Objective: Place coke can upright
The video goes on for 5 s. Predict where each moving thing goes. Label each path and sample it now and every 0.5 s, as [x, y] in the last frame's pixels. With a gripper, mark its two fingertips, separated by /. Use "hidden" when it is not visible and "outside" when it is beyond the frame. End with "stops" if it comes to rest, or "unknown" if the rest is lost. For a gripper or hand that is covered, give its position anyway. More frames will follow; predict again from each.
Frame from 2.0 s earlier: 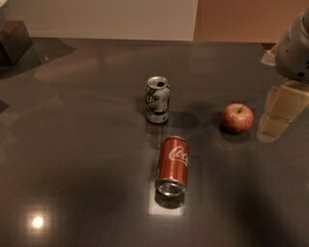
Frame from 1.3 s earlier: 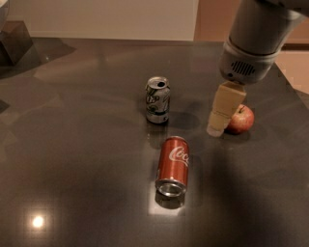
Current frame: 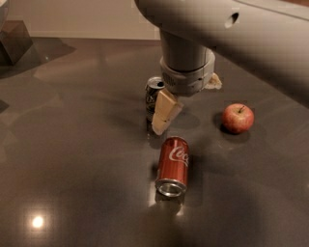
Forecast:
red Coca-Cola can: [173, 166] [173, 166] [173, 166] [173, 166] [173, 166] [173, 166] [173, 166] [172, 166] [169, 165] [164, 154] [163, 144]
robot gripper: [157, 132]/[220, 86] [153, 129]/[221, 87] [152, 127]/[222, 90] [140, 129]/[218, 106] [136, 134]/[218, 123] [137, 141]/[220, 139] [142, 148]/[215, 151] [146, 154]/[204, 157] [151, 157]/[189, 158] [142, 147]/[182, 143] [140, 138]/[178, 130]

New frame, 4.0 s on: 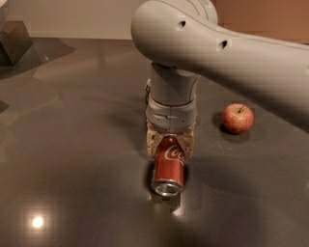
red Coca-Cola can: [169, 165] [164, 154] [163, 144] [165, 136] [163, 132] [163, 131] [163, 130] [167, 126] [173, 121] [177, 120] [179, 123]
robot gripper: [151, 157]/[189, 158] [142, 147]/[182, 143] [140, 138]/[178, 130] [140, 130]/[175, 116] [137, 125]/[168, 107] [137, 126]/[164, 104] [137, 126]/[161, 101] [142, 122]/[162, 97] [153, 117]/[168, 94] [161, 117]/[172, 94] [167, 124]/[174, 97]

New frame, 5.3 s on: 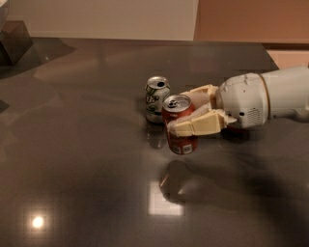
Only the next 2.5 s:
red Coca-Cola can: [180, 124] [182, 124] [184, 128] [185, 133] [185, 135] [184, 136]
robot gripper: [170, 127]/[175, 98] [175, 128]/[179, 99] [177, 132]/[181, 103] [179, 137]/[182, 107] [179, 140]/[181, 110] [179, 141]/[181, 111]

